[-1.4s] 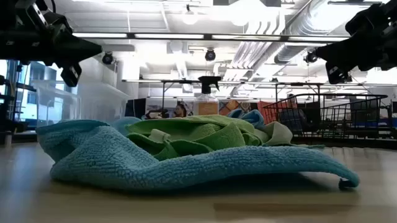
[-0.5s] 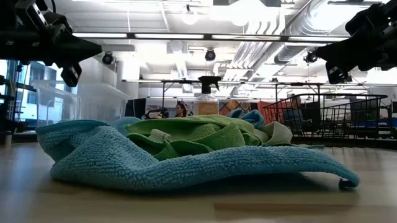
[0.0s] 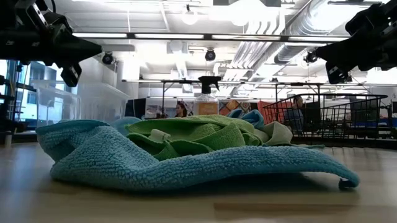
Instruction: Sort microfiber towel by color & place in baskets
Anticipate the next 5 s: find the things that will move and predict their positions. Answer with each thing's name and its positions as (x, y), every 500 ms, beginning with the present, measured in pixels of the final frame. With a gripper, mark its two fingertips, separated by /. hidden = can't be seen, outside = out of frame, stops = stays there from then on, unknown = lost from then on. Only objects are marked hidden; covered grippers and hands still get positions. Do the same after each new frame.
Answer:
robot's right gripper: (315, 55)/(315, 56) (315, 55)/(315, 56) (315, 55)/(315, 56) (315, 55)/(315, 55) (314, 36)/(314, 36) (308, 15)/(308, 16) (252, 9)/(254, 20) (209, 35)/(214, 52) (209, 109)/(210, 115) (218, 127)/(216, 127) (211, 131)/(210, 131)

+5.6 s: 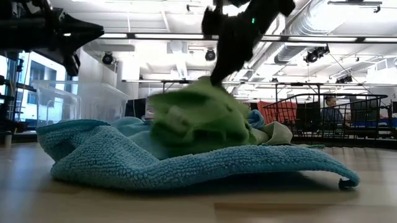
green microfiber towel: (200, 121) (229, 81) (277, 101) (223, 62) (198, 43) (183, 41) (199, 35) (194, 35) (182, 36) (154, 40) (130, 41)
robot's left gripper: (106, 33)/(105, 31) (125, 20)/(124, 6) outside outside outside outside outside outside outside outside outside
robot's right gripper: (209, 86)/(209, 86) (234, 28)/(234, 28) (265, 31)/(265, 31) outside outside outside outside outside outside outside outside

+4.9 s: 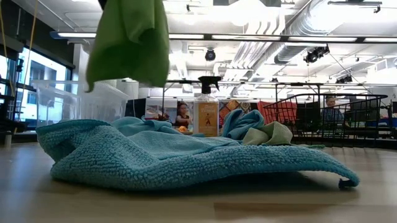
green microfiber towel: (130, 40) (131, 44) (90, 47) (91, 73) (86, 89) (81, 105) (77, 116) (74, 120) (73, 123) stops
robot's left gripper: outside outside (103, 6)/(103, 6) (105, 38)/(105, 38) (106, 70)/(106, 70) (97, 87)/(97, 87) (89, 103)/(89, 103) (89, 109)/(89, 109) (81, 121)/(81, 121) (87, 121)/(87, 122) (90, 120)/(85, 122)

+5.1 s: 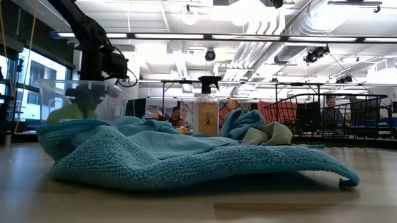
blue microfiber towel: (174, 159) (174, 159) (174, 159) (174, 159) (174, 159) (174, 159) (174, 159) (174, 159) (174, 159) (174, 159) (172, 150)
robot's left gripper: (90, 118)/(85, 120) (100, 96)/(96, 98) (110, 57)/(113, 59) (138, 12)/outside outside outside outside (172, 34)/(167, 13) (163, 110)/(167, 104) (157, 149)/(161, 152) (166, 131)/(166, 131)

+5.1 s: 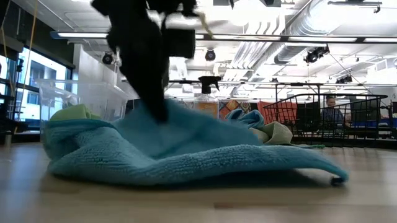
blue microfiber towel: (172, 149) (182, 50) (181, 44) (181, 44) (182, 43) (182, 43) (191, 43) (253, 36) (306, 28) (308, 35) (311, 46)
robot's left gripper: (166, 118)/(166, 118) outside (168, 3)/(168, 3) (172, 2)/(172, 2) (172, 2)/(172, 2) outside outside (140, 7)/outside (143, 3)/outside (143, 5)/outside outside
robot's right gripper: outside outside outside outside (177, 12)/(184, 20) (177, 12)/(178, 14) (188, 8)/(188, 9) (243, 7)/(243, 7) outside outside (305, 21)/(305, 21)

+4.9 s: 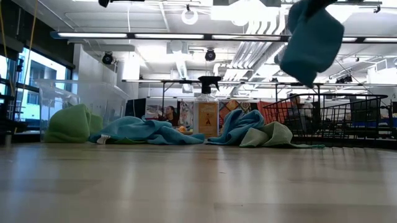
blue microfiber towel: (311, 41) (316, 78) (320, 110) (323, 118) (327, 126) (329, 131) stops
robot's right gripper: (308, 17)/(308, 17) (296, 61)/(296, 61) (306, 91)/(306, 91) (305, 110)/(305, 110) (313, 125)/(313, 125) (311, 130)/(310, 130) (313, 125)/(308, 124) (293, 95)/(293, 98) (250, 42)/(251, 52) outside/(213, 0) outside

